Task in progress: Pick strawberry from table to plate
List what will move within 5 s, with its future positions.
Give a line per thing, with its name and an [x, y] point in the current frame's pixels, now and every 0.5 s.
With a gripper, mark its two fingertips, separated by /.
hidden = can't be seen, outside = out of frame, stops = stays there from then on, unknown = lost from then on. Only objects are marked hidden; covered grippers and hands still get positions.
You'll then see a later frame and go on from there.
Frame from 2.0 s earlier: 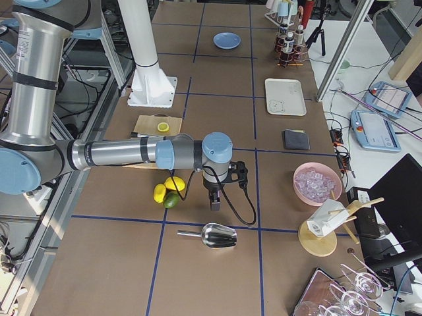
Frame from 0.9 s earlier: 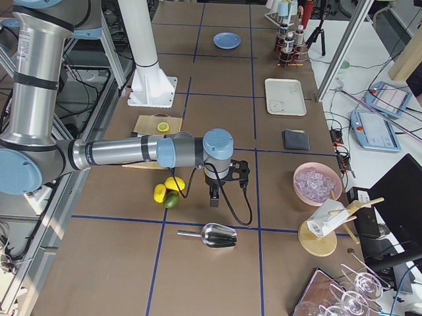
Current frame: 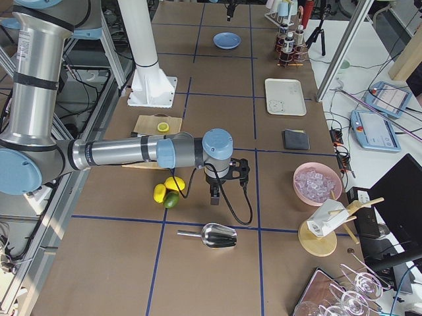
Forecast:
blue plate: [227, 41] [227, 41] [227, 41] [227, 42] [227, 42] [226, 48] [222, 64] [218, 79] [216, 88] [217, 90] [218, 92]
robot's left gripper: [230, 21]/[227, 24] [227, 31]/[225, 34] [228, 34]/[226, 38] [228, 36]/[226, 39] [227, 38]/[226, 41] [229, 41]/[228, 42] [229, 50]/[229, 50] [218, 72]/[218, 73] [217, 84]/[217, 84] stops
robot's right gripper: [216, 179]/[215, 201] [216, 177]/[216, 199] [216, 177]/[216, 199] [216, 177]/[216, 199] [216, 177]/[216, 199] [216, 176]/[216, 198] [216, 176]/[216, 198] [215, 176]/[215, 198] [215, 174]/[215, 195] [215, 172]/[215, 194] [214, 167]/[214, 189]

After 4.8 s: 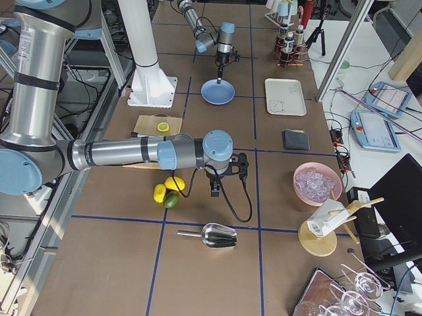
red strawberry: hidden hidden hidden [218, 184] [218, 184] [218, 184] [218, 184] [218, 167] [219, 141] [218, 115] [217, 91]
robot's left gripper: [218, 85]/[218, 86] [220, 86]/[220, 86] [221, 85]/[221, 86] [222, 83]/[221, 85] [222, 83]/[221, 84] [222, 82]/[221, 84] [222, 82]/[221, 84] [222, 82]/[221, 84] [221, 80]/[220, 82] [222, 68]/[221, 69] [222, 54]/[222, 55]
robot's right gripper: [214, 169]/[215, 191] [214, 167]/[214, 188] [214, 163]/[215, 184] [217, 162]/[217, 180] [216, 170]/[217, 186] [215, 174]/[216, 189] [216, 176]/[218, 189] [218, 178]/[218, 183] [222, 144]/[221, 149] [218, 107]/[217, 112] [218, 87]/[216, 91]

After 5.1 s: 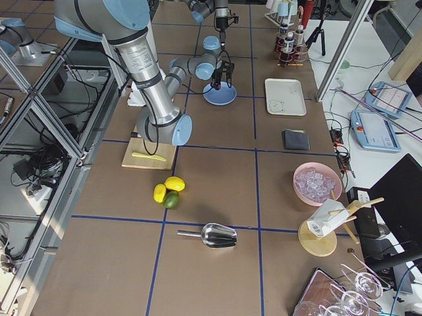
robot's left gripper: [222, 52]/[222, 53] [224, 47]/[224, 48] [224, 48]/[224, 49] [224, 48]/[224, 49] [224, 48]/[224, 49] [224, 48]/[224, 49] [224, 44]/[223, 46] [228, 28]/[224, 32] [232, 12]/[228, 16] outside outside
robot's right gripper: [218, 87]/[217, 90] [219, 91]/[217, 94] [219, 93]/[217, 97] [219, 93]/[217, 96] [219, 93]/[217, 97] [220, 88]/[216, 97] [223, 79]/[218, 91] [231, 96]/[226, 110] [229, 142]/[229, 161] [215, 178]/[217, 199] [207, 185]/[208, 207]

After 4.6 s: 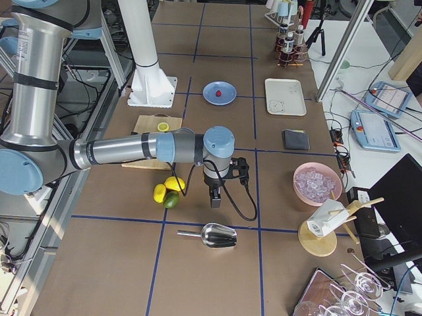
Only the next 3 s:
robot's right gripper: [212, 182]/[214, 204] [205, 186]/[206, 208] [205, 186]/[205, 209] [205, 185]/[206, 207] [207, 184]/[208, 206] stops

